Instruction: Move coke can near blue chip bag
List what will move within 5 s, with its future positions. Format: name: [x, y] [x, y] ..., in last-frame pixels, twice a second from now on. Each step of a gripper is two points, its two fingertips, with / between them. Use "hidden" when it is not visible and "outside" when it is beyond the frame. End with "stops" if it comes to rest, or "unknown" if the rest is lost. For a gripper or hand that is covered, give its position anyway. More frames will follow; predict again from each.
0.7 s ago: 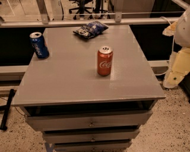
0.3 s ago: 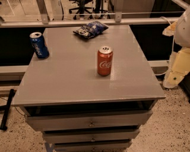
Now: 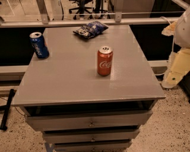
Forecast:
red coke can: [105, 61] [105, 61] [105, 61] [105, 61] [105, 61] [105, 61] [105, 61] [104, 62] [108, 59] [118, 49] [122, 41]
robot gripper: [166, 86]/[163, 33] [157, 85]/[156, 36] [146, 82]/[148, 37] [135, 78]/[139, 37] [123, 74]/[129, 37] [114, 75]/[121, 41] [104, 75]/[112, 45] [98, 73]/[104, 50] [103, 64]/[107, 48] [113, 54]/[118, 39] [117, 46]/[122, 31]

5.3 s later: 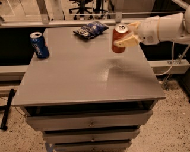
red coke can: [120, 38] [114, 30] [107, 25] [105, 24] [103, 23] [104, 27] [103, 28] [102, 29] [101, 30] stops
robot gripper: [115, 44]/[120, 28] [109, 34]/[114, 20] [104, 29]/[107, 17] [102, 28]/[104, 16] [100, 27]/[102, 16] [100, 30]/[102, 19] [99, 31]/[101, 20] [98, 31]/[102, 19] [98, 35]/[105, 17] [104, 34]/[115, 13] [116, 28]/[127, 7]

